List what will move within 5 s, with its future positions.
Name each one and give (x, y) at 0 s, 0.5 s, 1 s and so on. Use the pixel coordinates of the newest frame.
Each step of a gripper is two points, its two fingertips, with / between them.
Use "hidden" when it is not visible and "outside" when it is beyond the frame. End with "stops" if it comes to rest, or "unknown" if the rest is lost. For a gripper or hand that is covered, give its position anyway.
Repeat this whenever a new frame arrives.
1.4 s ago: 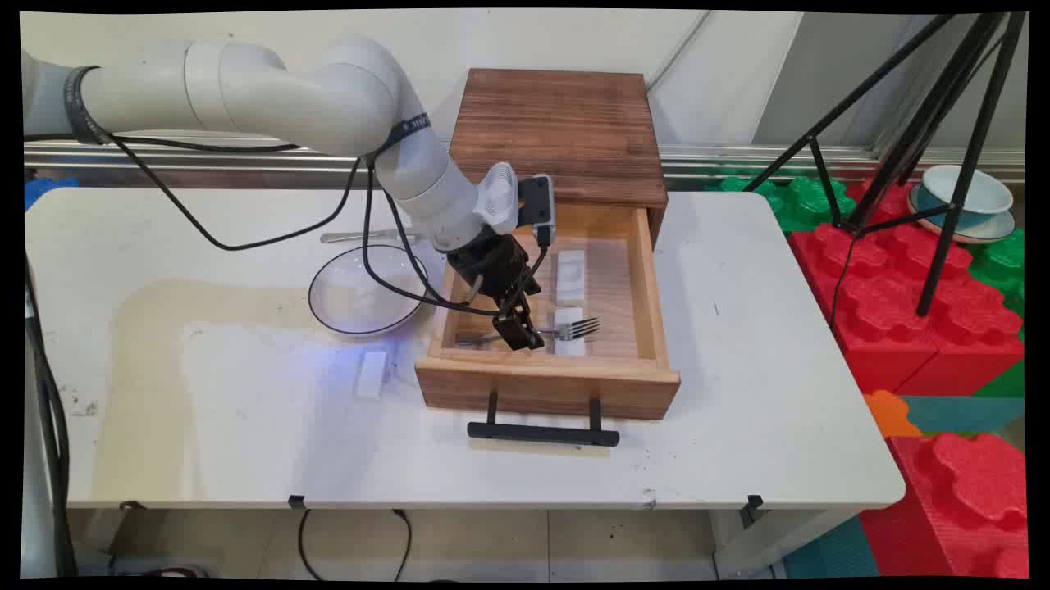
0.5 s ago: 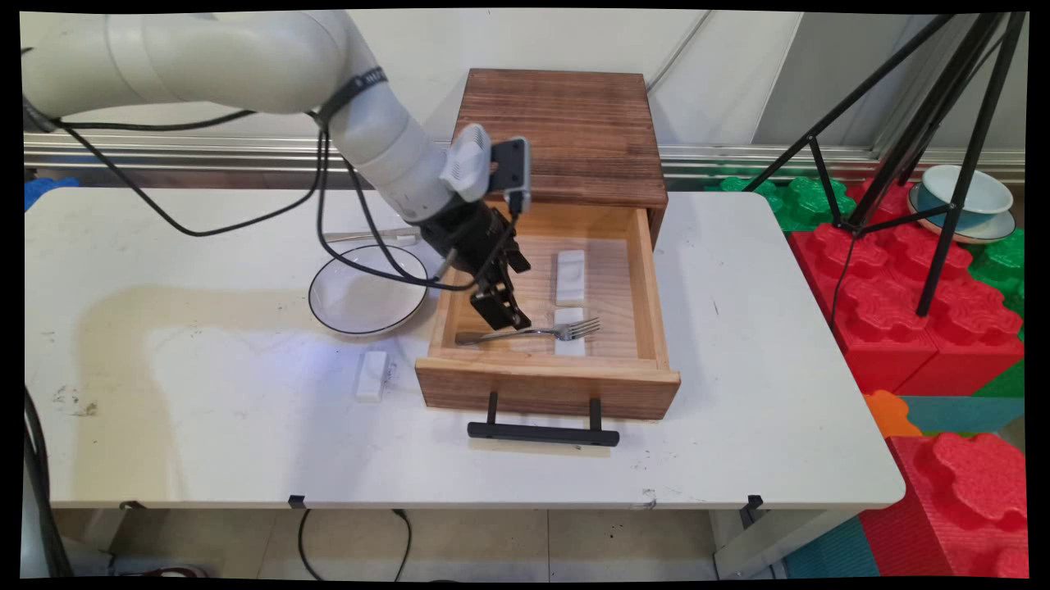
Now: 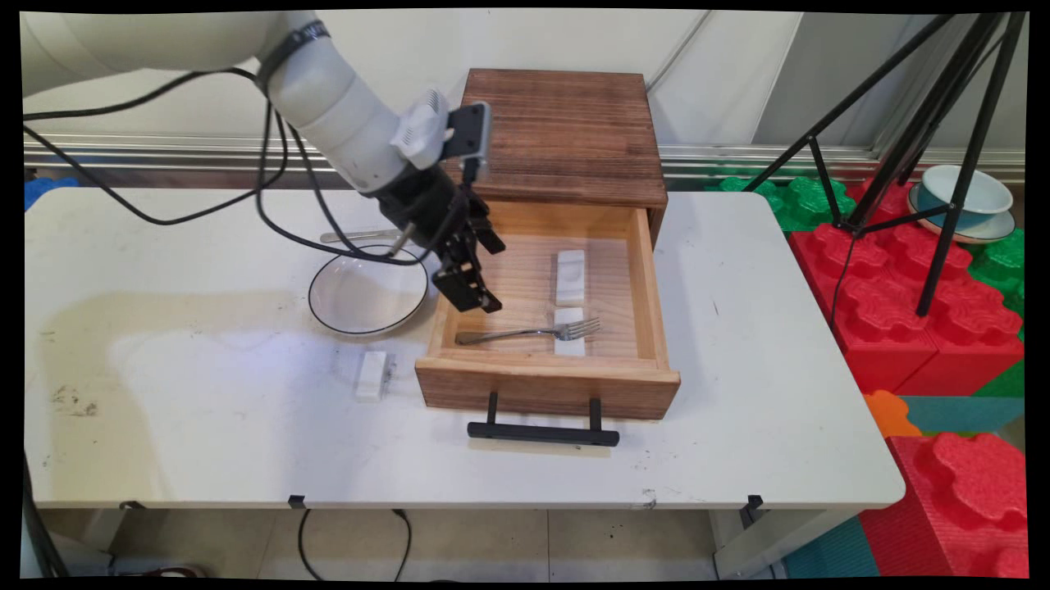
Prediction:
black robot gripper: (497, 308)/(500, 247) (464, 285)/(468, 226) (430, 262)/(436, 204) (398, 240)/(404, 183) (378, 221)/(382, 167) (363, 208)/(366, 158) (358, 209)/(360, 161) (358, 220)/(360, 173) (362, 232)/(368, 188) (365, 240)/(373, 198) (367, 246)/(375, 203)

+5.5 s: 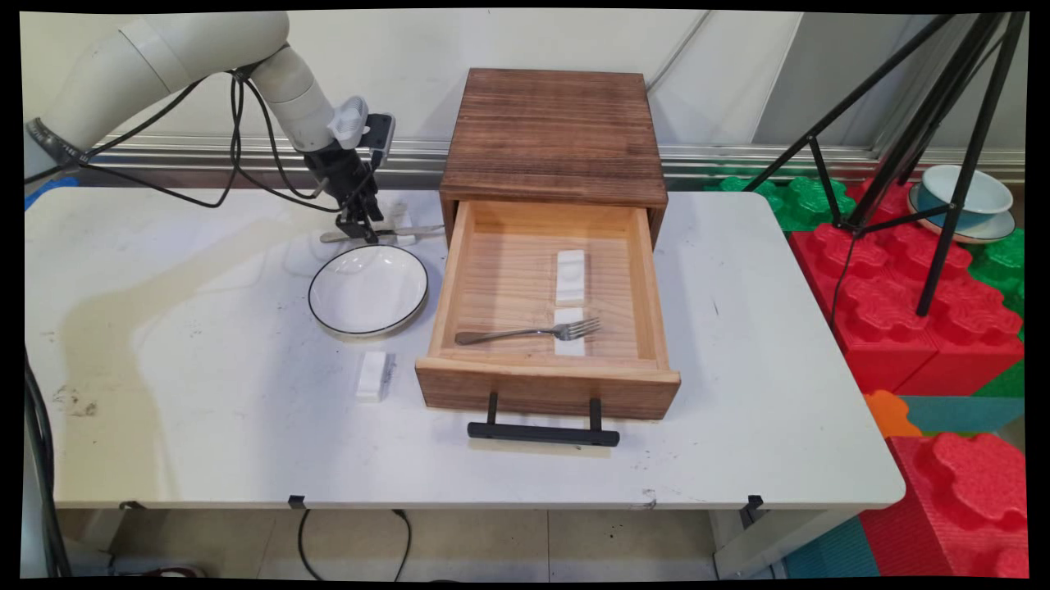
silver table knife: (384, 233) (385, 228) (382, 226) (373, 222) (363, 217) (352, 215) (356, 211) (381, 199) (424, 180) (459, 189) (493, 202)
black robot gripper: (374, 243)/(379, 218) (377, 233)/(379, 224) (374, 232)/(375, 224) (366, 228)/(368, 220) (356, 224)/(358, 216) (345, 223)/(347, 214) (349, 220)/(351, 210) (374, 209)/(376, 199) (413, 191)/(415, 180) (447, 201)/(449, 189) (480, 215)/(482, 203)

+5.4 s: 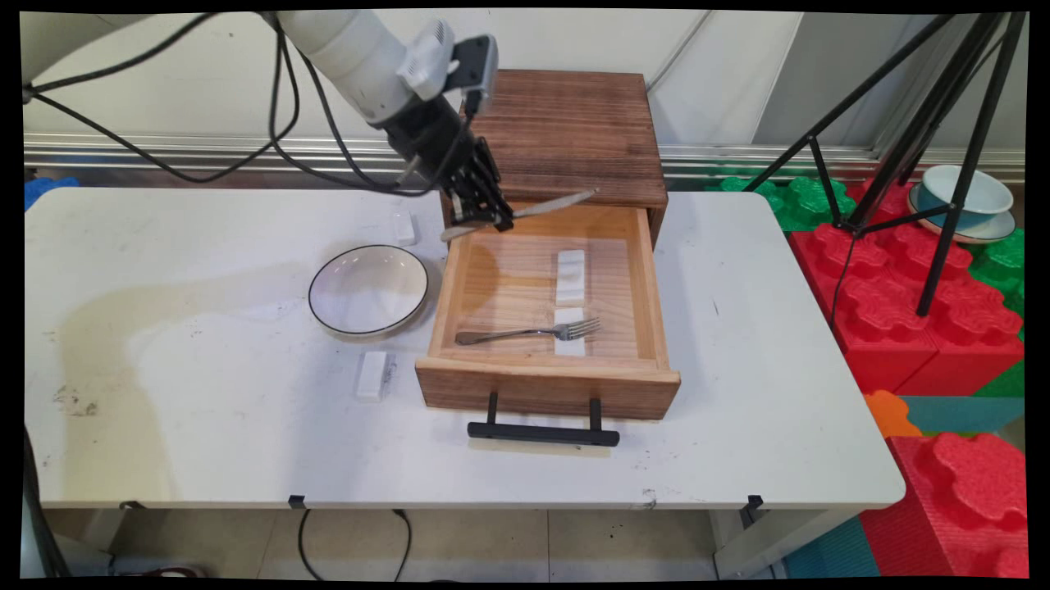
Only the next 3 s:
silver table knife: (520, 213) (539, 233) (555, 247) (549, 260) (547, 269) (546, 275) (546, 284)
black robot gripper: (507, 226)/(509, 215) (526, 245)/(528, 233) (543, 259)/(545, 249) (541, 271)/(543, 260) (540, 278)/(542, 268) (540, 283)/(541, 273) (542, 295)/(544, 255)

